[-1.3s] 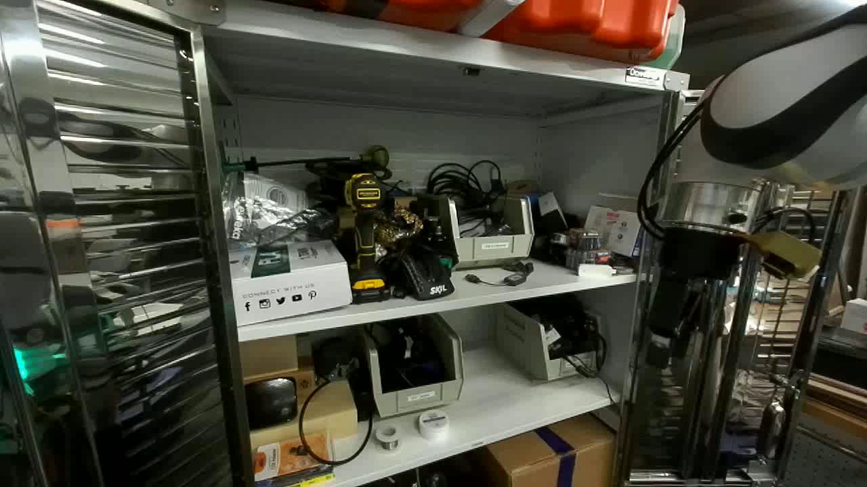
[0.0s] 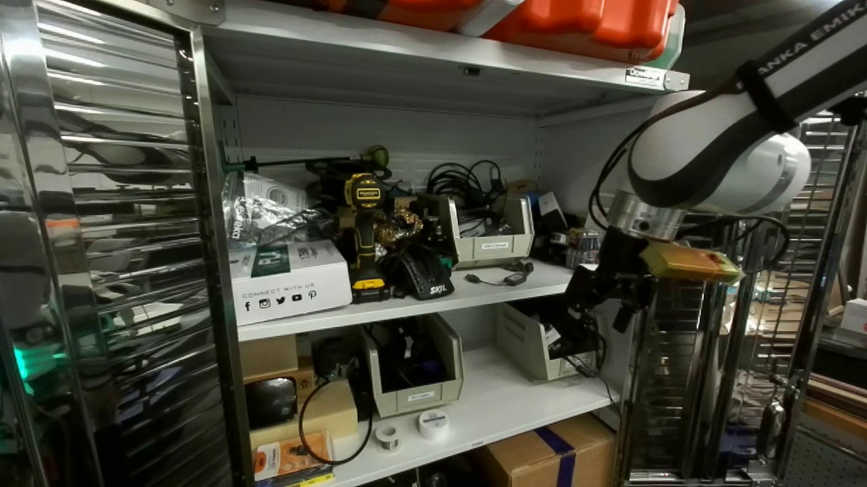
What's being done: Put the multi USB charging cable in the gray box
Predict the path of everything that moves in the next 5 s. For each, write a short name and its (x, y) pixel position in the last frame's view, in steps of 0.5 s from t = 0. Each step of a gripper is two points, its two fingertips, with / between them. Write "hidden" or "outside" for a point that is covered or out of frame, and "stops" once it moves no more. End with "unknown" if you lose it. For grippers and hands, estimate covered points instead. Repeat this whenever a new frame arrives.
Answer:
gray multi USB charging cable: (505, 276) (505, 276) (505, 276) (505, 276) (505, 276) (505, 276) (508, 277) (522, 278) (538, 275) (538, 254) (542, 213)
gripper: (615, 330)/(573, 331) (585, 298)/(540, 293) (564, 287)/(522, 274) (552, 281)/(513, 266) (539, 284)/(502, 270) (528, 285)/(494, 274) (526, 286)/(510, 283) (543, 287)/(527, 286) (569, 277)/(553, 276) (576, 256)/(560, 256) (567, 208)/(551, 206)

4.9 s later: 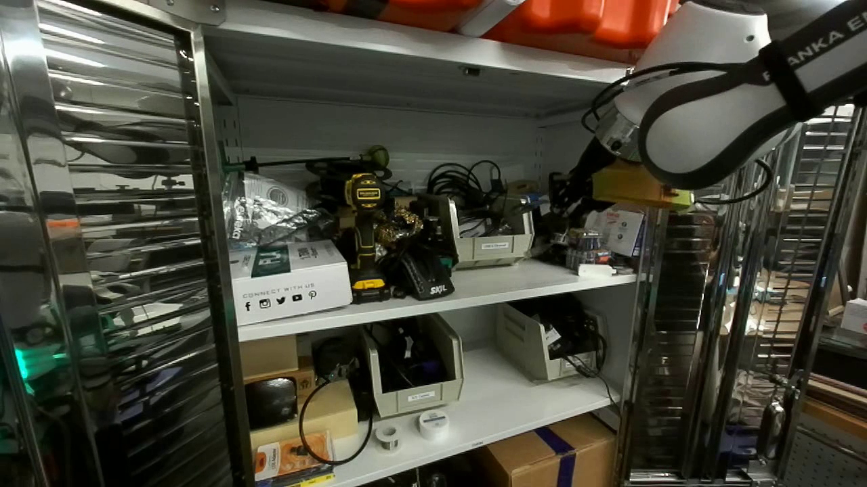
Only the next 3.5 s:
gray multi USB charging cable: (528, 226) (547, 185) (527, 177) (498, 197) (477, 221) stops
gripper: (569, 222)/(554, 220) (568, 182)/(554, 178) (565, 155)/(552, 151) (500, 220)/(487, 215) (501, 215)/(475, 201) (507, 191)/(476, 171) (537, 253)/(502, 237) (566, 366)/(525, 350)

